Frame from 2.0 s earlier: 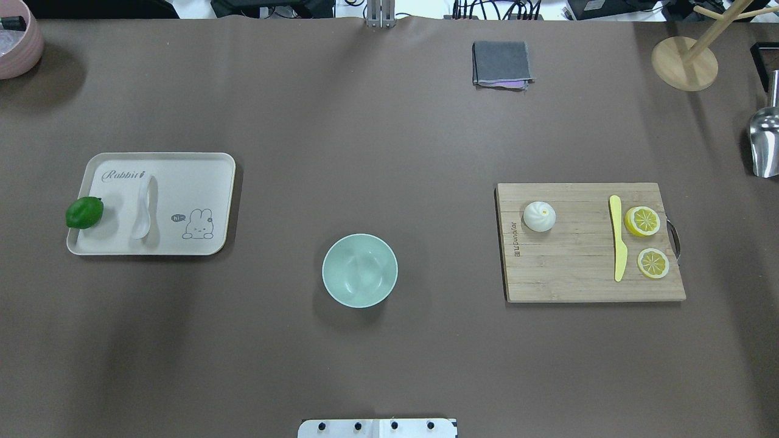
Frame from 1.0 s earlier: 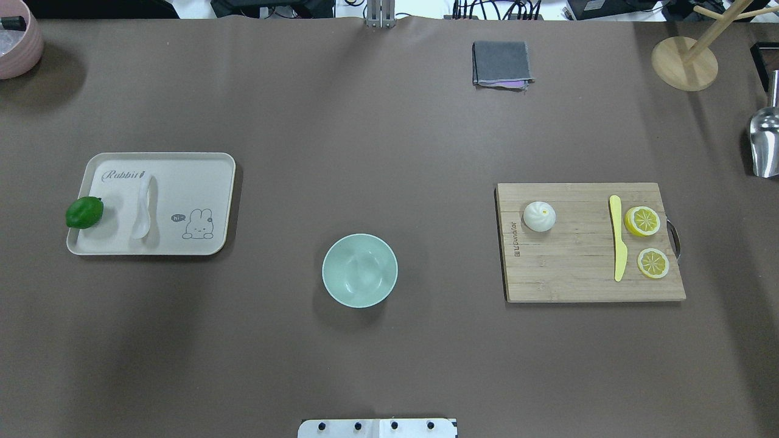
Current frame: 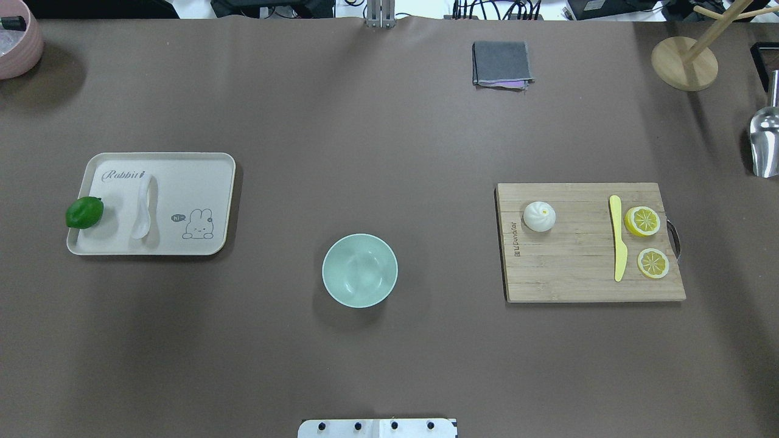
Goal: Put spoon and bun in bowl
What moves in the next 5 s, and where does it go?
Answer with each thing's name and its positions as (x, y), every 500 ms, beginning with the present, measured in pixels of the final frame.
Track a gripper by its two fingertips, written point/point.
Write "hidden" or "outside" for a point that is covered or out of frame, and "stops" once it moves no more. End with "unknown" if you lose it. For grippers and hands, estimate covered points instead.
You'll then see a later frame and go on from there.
white ceramic spoon: (144, 209) (144, 209) (144, 209) (144, 209) (144, 209) (144, 209) (144, 209) (143, 209) (142, 208) (176, 198) (261, 200)
robot's left gripper: outside outside outside (44, 141)/(86, 144) (109, 150)/(141, 150) (122, 174)/(150, 174) (126, 191)/(148, 191) (132, 194)/(149, 194) (142, 192)/(150, 192) (169, 177)/(177, 176) (261, 182)/(268, 180)
robot's right gripper: outside (759, 183)/outside (617, 195)/(664, 191) (553, 203)/(601, 206) (530, 208)/(579, 211) stops

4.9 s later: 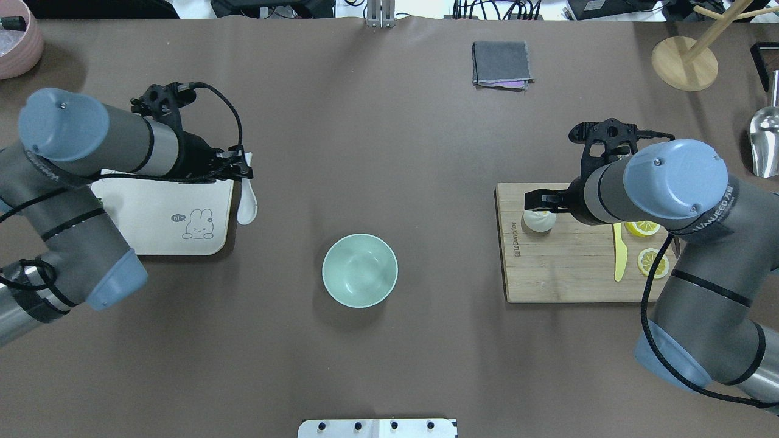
white ceramic spoon: (247, 192) (323, 234) (358, 257) stops
white steamed bun: (539, 217) (539, 217) (539, 217) (539, 217) (539, 217) (539, 217) (539, 217) (539, 217) (537, 218) (491, 214) (408, 238)
robot's left gripper: (243, 177)/(250, 175) (325, 214)/(332, 211) (352, 243)/(359, 241) (347, 249)/(365, 243) (322, 244)/(360, 235) (204, 205)/(247, 203) (54, 177)/(97, 189) (15, 171)/(57, 185) stops
robot's right gripper: (532, 207)/(581, 209) (531, 207)/(580, 209) (530, 208)/(579, 211) (530, 208)/(579, 211) (529, 210)/(578, 212) (525, 213)/(574, 213) (524, 210)/(567, 209) (519, 211)/(553, 210) (524, 213)/(541, 213) (488, 205)/(500, 205) (405, 227)/(412, 228)

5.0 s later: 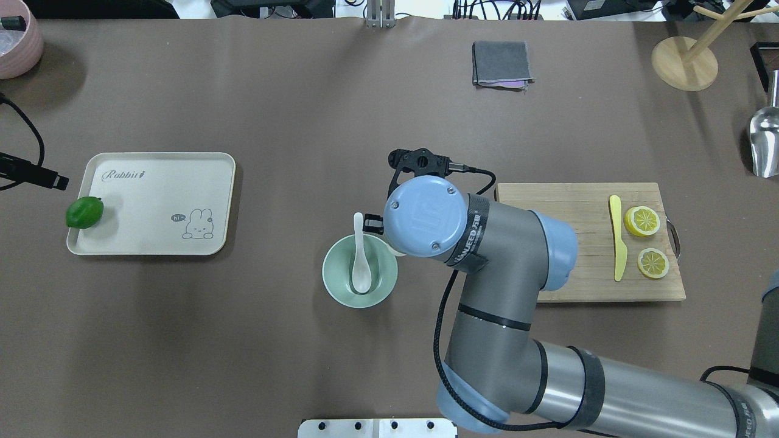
white steamed bun: (399, 241) hidden hidden hidden hidden (364, 283) stops
robot's left gripper: (21, 170)/(63, 184) (21, 171)/(63, 184) (20, 171)/(62, 185) outside/(28, 196) outside outside outside outside stops
robot's right gripper: (400, 231)/(407, 232) (366, 263)/(374, 264) (334, 253)/(382, 259) (361, 204)/(413, 210) (437, 164)/(487, 165) (585, 143)/(634, 134) (770, 171)/outside outside outside outside outside

